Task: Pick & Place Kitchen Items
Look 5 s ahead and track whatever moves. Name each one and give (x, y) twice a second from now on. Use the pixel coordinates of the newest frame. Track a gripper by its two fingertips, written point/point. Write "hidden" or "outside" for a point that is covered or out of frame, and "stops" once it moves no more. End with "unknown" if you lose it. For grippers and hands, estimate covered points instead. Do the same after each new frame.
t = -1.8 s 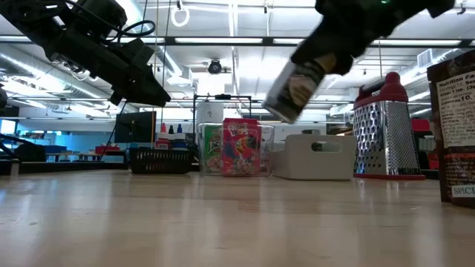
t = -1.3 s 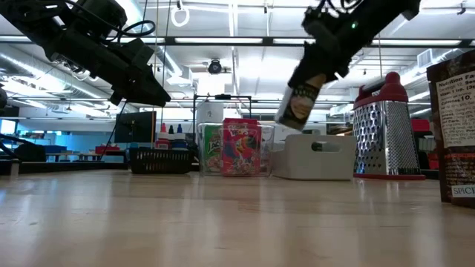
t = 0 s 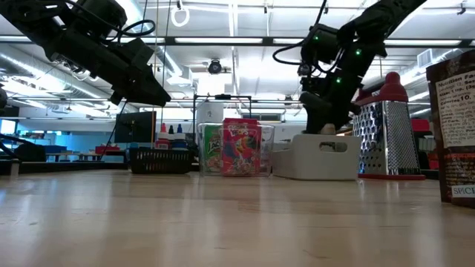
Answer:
robot's left gripper: (165, 103)/(170, 99) (165, 103)/(170, 99) (173, 94)/(175, 89) (179, 50)/(175, 40) outside outside outside outside outside outside outside
robot's right gripper: (307, 141)/(322, 140) (300, 124)/(312, 124) (280, 86)/(286, 100) (266, 11)/(263, 45) outside/(245, 23) (233, 32)/(227, 58) (235, 24)/(226, 55) (236, 26)/(227, 57) (236, 26)/(227, 56) (236, 25)/(227, 56) (233, 22)/(225, 53)

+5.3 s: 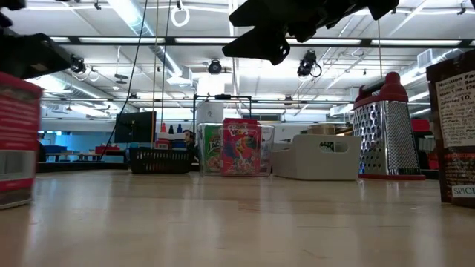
red smoked paprika tin: (6, 139) (150, 111) (198, 99) (212, 97) (207, 92) (206, 89) (253, 63) (278, 90) (283, 108) (284, 118) (286, 133)
robot's left gripper: outside (142, 97)/(117, 85) (189, 89)/(178, 77) (206, 85)/(203, 71) (213, 72)/(208, 64) (209, 60)/(207, 52) outside outside outside outside outside
robot's right gripper: (233, 22)/(225, 52) (224, 60)/(222, 80) (213, 62)/(211, 79) (210, 66)/(211, 77) (213, 76)/(216, 85) (211, 74)/(215, 82) (243, 46)/(252, 52) (277, 81)/(292, 82) (277, 105)/(293, 105) (278, 102)/(293, 102) (277, 126)/(292, 126)

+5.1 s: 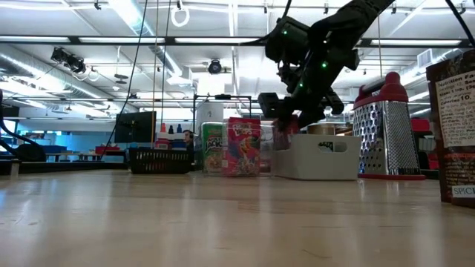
red smoked paprika tin: (286, 135) (286, 142) (288, 149) (292, 157) stops
robot's left gripper: outside outside outside outside outside (158, 4)/outside (159, 39)/(156, 23) (168, 21)/(165, 2) (168, 21)/(167, 2) (168, 24)/(170, 6) (167, 24)/(171, 6)
robot's right gripper: (278, 129)/(293, 128) (279, 134)/(294, 133) (277, 135)/(294, 133) (276, 135)/(295, 132) (267, 104)/(283, 107) (280, 41)/(290, 67) outside/(388, 3) outside outside outside outside

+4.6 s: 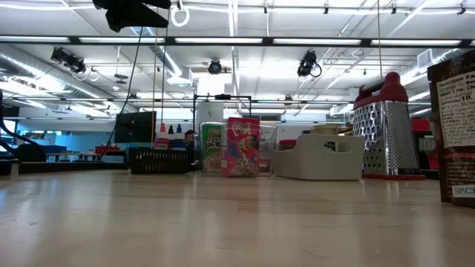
white spice jar: hidden hidden hidden hidden hidden hidden hidden (418, 97) (357, 83) (343, 114) (345, 140)
robot's right gripper: outside outside outside outside outside outside outside (424, 92)/(419, 83) (347, 84)/(359, 82) (338, 112)/(352, 111) (338, 133)/(356, 131)

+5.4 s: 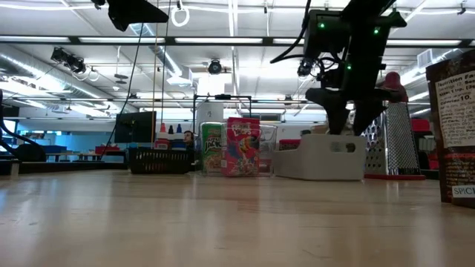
robot's left gripper: (168, 19)/outside (167, 20)/outside (167, 19)/outside outside (63, 47)/(30, 8) outside outside outside outside outside outside
robot's right gripper: (335, 140)/(355, 138) (338, 141)/(358, 137) (339, 111)/(354, 112) (288, 12)/(292, 30) outside/(275, 3) outside/(274, 5) outside/(274, 7) outside/(274, 7) stops

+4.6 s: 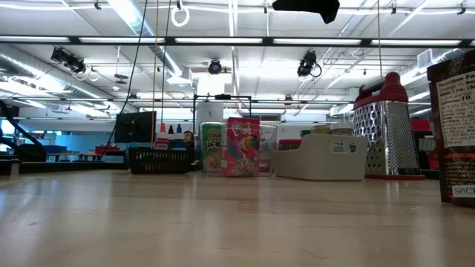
robot's left gripper: outside outside outside outside outside outside outside outside (39, 86)/(18, 76) (107, 66)/(105, 60) (109, 74)/(102, 68)
robot's right gripper: outside/(273, 7) outside/(272, 11) outside/(271, 14) outside/(271, 14) outside/(271, 14) outside/(270, 12) outside/(270, 12) outside/(270, 12) outside/(266, 12) (259, 8)/(264, 21) (259, 7)/(265, 22)

